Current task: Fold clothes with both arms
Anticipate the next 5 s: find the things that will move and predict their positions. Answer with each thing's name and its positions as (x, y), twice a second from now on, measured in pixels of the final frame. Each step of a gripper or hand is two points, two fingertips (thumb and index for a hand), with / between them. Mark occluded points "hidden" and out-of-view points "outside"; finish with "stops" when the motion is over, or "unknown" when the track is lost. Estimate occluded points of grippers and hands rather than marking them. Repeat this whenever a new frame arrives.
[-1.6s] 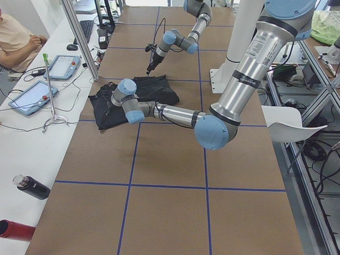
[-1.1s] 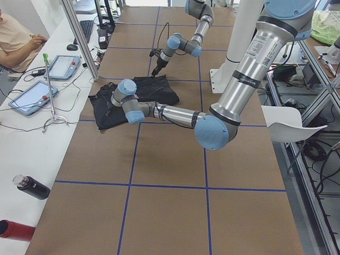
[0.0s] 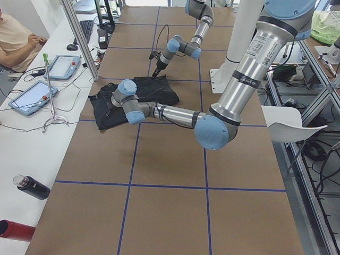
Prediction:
black garment: (132, 99) (135, 97) (138, 95) (142, 94) (148, 92) (153, 91) stops
robot's right gripper: (152, 79)/(155, 76) (153, 78)/(153, 78) (156, 75)/(157, 74) (175, 72)/(175, 72) (181, 73)/(181, 73) (181, 72)/(181, 71) (175, 69)/(176, 64) (163, 77)/(166, 69) (160, 80)/(162, 71) (159, 80)/(161, 70) (160, 78)/(161, 68)

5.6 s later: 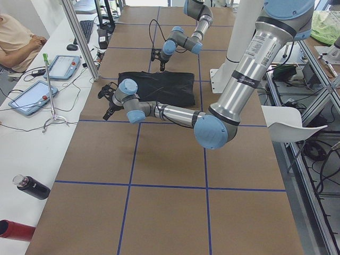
hand on the right: (42, 38)/(41, 43) (40, 37)/(38, 40) (39, 36)/(36, 38) stops
robot's left gripper: (105, 118)/(114, 108) (105, 118)/(114, 108) (113, 110)/(119, 98) (143, 101)/(147, 89) (167, 98)/(169, 86) (178, 105)/(179, 94) (186, 107)/(187, 97) (189, 109)/(191, 100) (190, 108)/(191, 99) (189, 105)/(190, 100) (189, 105)/(189, 103)
robot's right gripper: (161, 69)/(162, 58) (162, 65)/(163, 55) (167, 56)/(168, 47) (168, 52)/(169, 46) stops

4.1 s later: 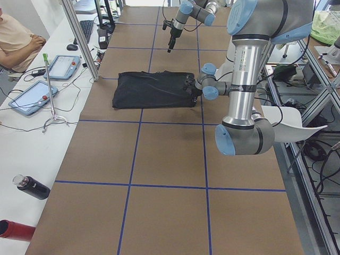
robot's right gripper: (168, 52)/(169, 46) (169, 52)/(169, 46) (168, 52)/(169, 46) (168, 52)/(169, 46) (168, 52)/(169, 46) (168, 52)/(169, 46) (168, 53)/(169, 46) (165, 59)/(168, 54) (165, 69)/(168, 65) (168, 74)/(171, 69) (169, 75)/(172, 71)

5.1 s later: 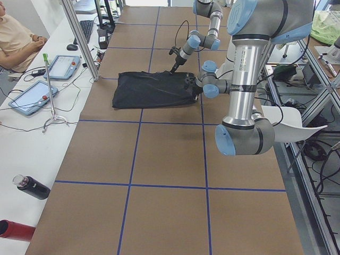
black garment: (154, 90) (154, 90) (154, 90) (154, 90) (154, 89) (155, 89) (159, 85) (166, 80) (162, 80) (158, 81) (154, 82)
robot's left gripper: (191, 101)/(191, 101) (191, 101)/(191, 101) (191, 101)/(191, 101) (191, 101)/(191, 101) (191, 101)/(191, 100) (191, 96)/(191, 96) (195, 81)/(195, 81) (197, 72)/(197, 72) (182, 71)/(182, 71) (165, 72)/(165, 72) (151, 74)/(151, 74)
robot's right gripper: (169, 75)/(172, 71) (170, 75)/(172, 72) (170, 75)/(172, 72) (171, 75)/(172, 74) (172, 75)/(172, 74) (173, 73)/(173, 73) (182, 63)/(183, 63) (187, 57)/(187, 57) (177, 56)/(177, 56) (168, 55)/(169, 55) (163, 58)/(163, 58)

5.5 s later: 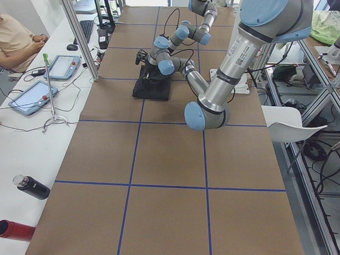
hand on the left: (40, 42)/(44, 44) (40, 42)/(44, 43) (40, 42)/(44, 43) (38, 38)/(42, 40) (30, 27)/(34, 28) (23, 18)/(26, 18) (18, 12)/(18, 10) (13, 8)/(12, 4) (12, 9)/(16, 5) stops
hand on the right: (37, 36)/(33, 39) (37, 36)/(33, 39) (37, 36)/(33, 39) (37, 36)/(34, 40) (37, 38)/(38, 42) (37, 39)/(40, 44) stops
robot's left gripper: (144, 80)/(144, 80) (139, 86)/(139, 86) (134, 90)/(134, 90) (130, 88)/(132, 82) (131, 92)/(137, 83) stops
robot's right gripper: (157, 62)/(157, 61) (152, 65)/(152, 64) (150, 64)/(151, 64) (147, 64)/(150, 59) (151, 65)/(155, 59) (162, 76)/(163, 67) (165, 77)/(164, 68) (166, 76)/(166, 71) (166, 73)/(166, 73) (156, 66)/(156, 66) (141, 60)/(141, 60)

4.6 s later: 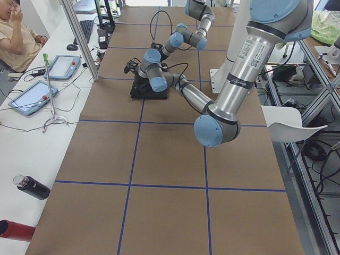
hand on the left: (13, 10)/(18, 7) (12, 10)/(17, 6) (12, 9)/(16, 6) (11, 8)/(14, 5) (10, 8)/(12, 4) (6, 6)/(7, 3) (3, 6)/(4, 2) (2, 7)/(4, 4) (2, 9)/(5, 5) (6, 13)/(9, 10) (21, 24)/(24, 24)
robot's right gripper: (151, 63)/(151, 63) (137, 62)/(137, 62) (130, 65)/(131, 60) (135, 67)/(138, 59) (152, 78)/(153, 68) (157, 79)/(156, 70) (158, 77)/(156, 69) (158, 76)/(156, 69) (153, 71)/(153, 71) (142, 65)/(142, 65) (136, 67)/(136, 66)

